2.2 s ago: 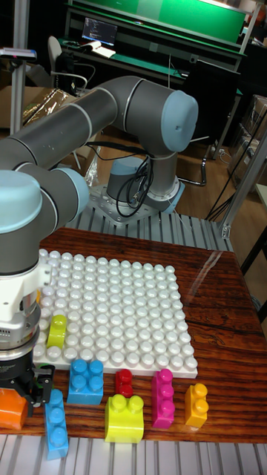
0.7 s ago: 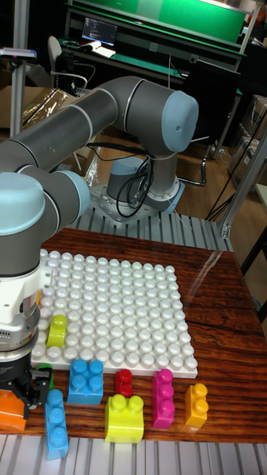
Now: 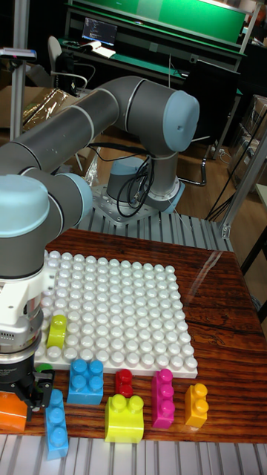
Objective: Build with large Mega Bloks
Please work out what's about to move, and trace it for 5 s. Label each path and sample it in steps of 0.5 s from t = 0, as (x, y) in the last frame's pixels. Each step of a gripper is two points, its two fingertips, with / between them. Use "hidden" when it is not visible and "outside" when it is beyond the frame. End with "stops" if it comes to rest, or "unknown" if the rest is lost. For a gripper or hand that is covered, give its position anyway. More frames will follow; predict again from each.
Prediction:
orange curved block: (7, 407) (6, 407) (5, 408) (5, 408) (11, 396) (17, 384) (41, 368) (66, 352) (74, 346) (83, 340) (84, 327)
black two-finger gripper: (0, 417)/(28, 421) (0, 418)/(28, 423) (0, 420)/(27, 425) (0, 421)/(26, 426) (0, 407)/(32, 414) (0, 393)/(37, 402) (21, 375)/(60, 384) (43, 357)/(85, 368) (52, 352)/(93, 361) (62, 347)/(102, 354) (63, 334)/(103, 340)

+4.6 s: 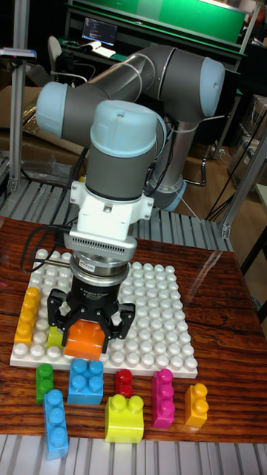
orange curved block: (85, 339) (84, 324) (81, 309) (77, 294) (74, 281) (72, 279) (69, 278) (68, 277) (68, 281) (69, 284) (69, 289)
black two-finger gripper: (63, 346)/(104, 353) (63, 331)/(103, 337) (61, 316)/(100, 321) (58, 301)/(95, 305) (55, 288)/(91, 292) (53, 286)/(88, 290) (51, 285)/(86, 289) (49, 284)/(84, 288) (51, 288)/(85, 291) (52, 291)/(86, 293) (52, 296)/(85, 299)

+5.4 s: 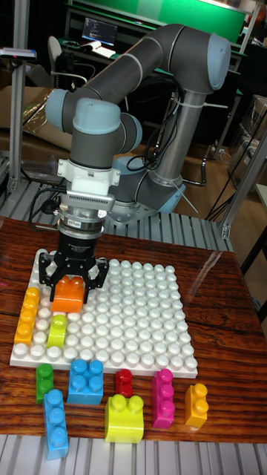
yellow four-stud block: (28, 316) (28, 316) (28, 316) (28, 316) (27, 317) (27, 320) (28, 321) (29, 319) (31, 317) stops
small lime curved block: (57, 331) (57, 331) (57, 331) (57, 331) (57, 333) (58, 334) (59, 336) (61, 333) (62, 331) (64, 330) (65, 330)
black two-finger gripper: (51, 301)/(85, 304) (51, 303)/(84, 305) (51, 304)/(84, 307) (52, 301)/(85, 304) (52, 301)/(85, 304) (51, 306)/(84, 308) (51, 309)/(84, 311) (53, 307)/(86, 308) (55, 305)/(88, 305) stops

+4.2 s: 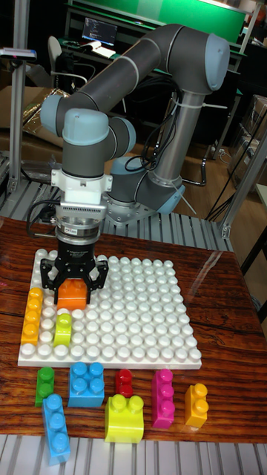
black two-finger gripper: (55, 304)/(88, 304) (56, 305)/(89, 304) (56, 305)/(89, 304) (57, 306)/(89, 304) (56, 305)/(89, 303) (53, 301)/(88, 300) (51, 298)/(87, 297) (54, 296)/(88, 295) (56, 295)/(89, 293) (57, 294)/(88, 292) (55, 295)/(87, 294)

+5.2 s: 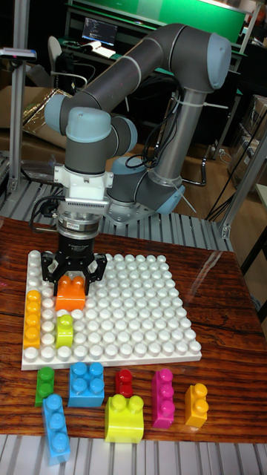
yellow four-stud block: (32, 319) (34, 322) (35, 324) stops
small lime curved block: (64, 331) (66, 333) (68, 335) stops
black two-finger gripper: (55, 295)/(87, 295) (55, 298)/(87, 296) (55, 299)/(87, 296) (54, 292)/(86, 289) (53, 285)/(86, 282) (55, 291)/(78, 289) (57, 298)/(68, 297) (57, 308)/(61, 308) (54, 321)/(58, 321) (51, 332)/(55, 332) (48, 336)/(53, 336)

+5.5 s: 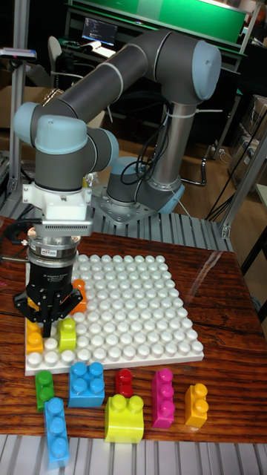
yellow four-stud block: (35, 324) (32, 318) (31, 316) (33, 320) (35, 324) (35, 324) (35, 324) (35, 324) hidden hidden hidden
small lime curved block: (67, 335) (63, 331) (62, 330) (65, 333) (68, 335) stops
black two-finger gripper: (44, 337)/(48, 337) (41, 329)/(44, 329) (41, 324)/(46, 324) (46, 321)/(57, 321) (52, 318)/(68, 318) (51, 321)/(71, 321) (51, 323)/(75, 324) (44, 340)/(70, 340) (38, 362)/(65, 362) (34, 380)/(61, 380) (30, 398)/(57, 398)

